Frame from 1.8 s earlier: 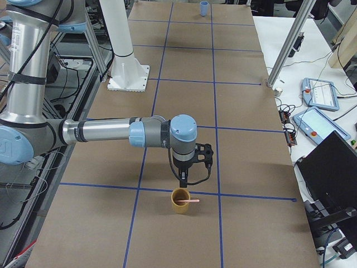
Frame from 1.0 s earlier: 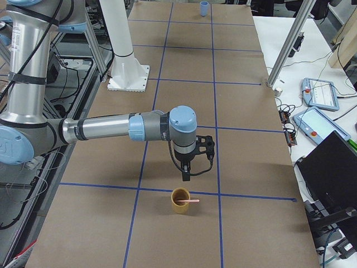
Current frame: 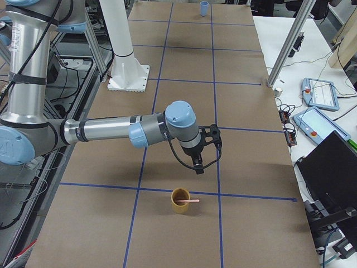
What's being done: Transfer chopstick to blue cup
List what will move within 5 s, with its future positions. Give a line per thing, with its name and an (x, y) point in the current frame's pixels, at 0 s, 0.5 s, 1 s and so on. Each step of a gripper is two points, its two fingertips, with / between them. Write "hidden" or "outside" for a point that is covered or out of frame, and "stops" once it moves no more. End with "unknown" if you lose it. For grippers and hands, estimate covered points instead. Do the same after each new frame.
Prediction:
blue cup: (204, 8) (204, 8) (204, 8) (204, 8) (205, 8) (205, 8) (206, 11) (208, 19) (209, 29) (200, 52) (192, 68)
left gripper: (200, 173)/(200, 166) (197, 153)/(198, 147) (196, 147)/(197, 141) (195, 145)/(196, 139) (195, 145)/(197, 139) (196, 145)/(197, 139) (196, 146)/(197, 140) stops
right gripper: outside outside outside (202, 4)/(203, 2) (203, 5)/(203, 3) (203, 7)/(204, 5) (204, 11)/(205, 8) (207, 19)/(207, 16) (208, 29)/(208, 26) (199, 53)/(199, 50) (192, 70)/(192, 66)

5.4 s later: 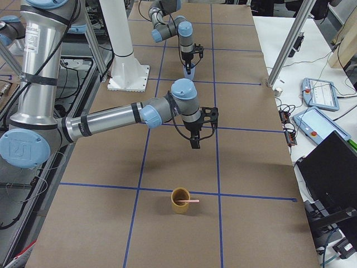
left gripper: (196, 149)/(196, 142) (196, 148)/(197, 142) (196, 148)/(197, 142) (195, 151)/(196, 145) (193, 155)/(194, 149) (191, 171)/(192, 163) (188, 189)/(189, 181) (186, 208)/(187, 199) (188, 212)/(189, 203) (191, 207)/(192, 200) (192, 201)/(193, 196)
right gripper: (189, 74)/(189, 71) (187, 76)/(188, 72) (190, 72)/(190, 67) (201, 49)/(201, 44) (213, 20)/(213, 16) outside outside outside outside outside outside

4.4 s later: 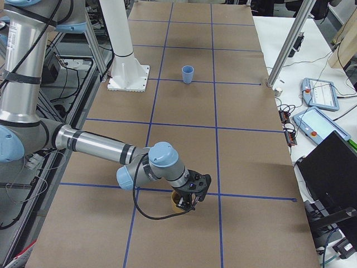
pink chopstick: (186, 201) (186, 198) (185, 196) (185, 193) (188, 186) (194, 172) (209, 135) (214, 90) (211, 65) (200, 58) (196, 61)
left gripper: (191, 209)/(191, 201) (192, 203)/(192, 197) (193, 197)/(193, 192) (195, 191)/(195, 188) (199, 182)/(199, 180) (206, 167)/(206, 165) (223, 129)/(223, 127) (226, 86)/(224, 84) (219, 61)/(218, 60) (209, 51)/(207, 49) (205, 54)/(203, 53)

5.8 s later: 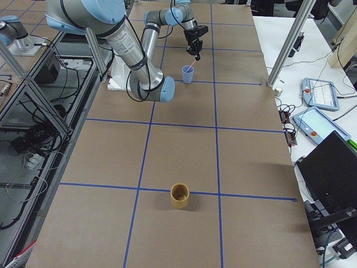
left gripper: (198, 60)/(196, 58) (201, 58)/(204, 54) (204, 57)/(211, 50) (222, 74)/(225, 67) (221, 106)/(222, 99) (205, 142)/(206, 135) (188, 178)/(189, 171) (180, 196)/(181, 189) (179, 197)/(180, 191) stops

